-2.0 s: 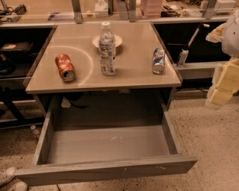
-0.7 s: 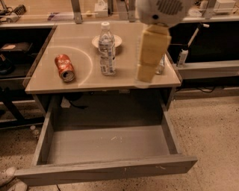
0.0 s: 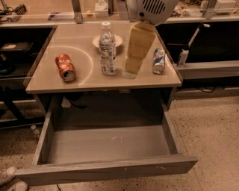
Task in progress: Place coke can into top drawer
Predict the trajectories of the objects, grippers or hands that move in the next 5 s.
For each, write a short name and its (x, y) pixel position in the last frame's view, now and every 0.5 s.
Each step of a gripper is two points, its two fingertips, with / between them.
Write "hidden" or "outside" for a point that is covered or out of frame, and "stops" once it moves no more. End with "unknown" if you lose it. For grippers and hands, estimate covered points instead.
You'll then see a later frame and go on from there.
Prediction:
robot gripper with yellow fingers: (128, 77)/(135, 27) (116, 73)/(124, 30) (103, 74)/(113, 32) (90, 77)/(102, 33) (77, 81)/(91, 34) (68, 77)/(82, 34) (60, 74)/(74, 33) (57, 71)/(74, 34) (54, 69)/(75, 35) (51, 67)/(76, 37) (47, 65)/(77, 39)

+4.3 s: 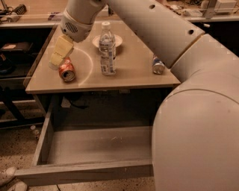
robot gripper with yellow fingers: (53, 68)/(75, 36) (49, 66)/(76, 38) (45, 64)/(77, 41) (40, 64)/(77, 45) (36, 66)/(74, 51) (36, 69)/(74, 55) (39, 70)/(76, 55) (44, 71)/(79, 55) (48, 73)/(77, 58) (53, 71)/(72, 61) (56, 70)/(69, 63)

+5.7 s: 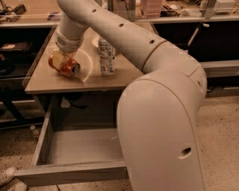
red coke can: (64, 65) (65, 68) (66, 74) (65, 87) (62, 112) (65, 119) (71, 126) (78, 128) (82, 130) (87, 135) (89, 137)
robot gripper with yellow fingers: (57, 68)/(69, 60) (57, 72)/(71, 63) (58, 78)/(72, 69) (56, 91)/(73, 81) (51, 114)/(72, 104) (54, 121)/(74, 111) (61, 128)/(78, 120) (69, 130)/(86, 123) (74, 131)/(90, 124) (79, 135)/(94, 129) (82, 138)/(96, 131)

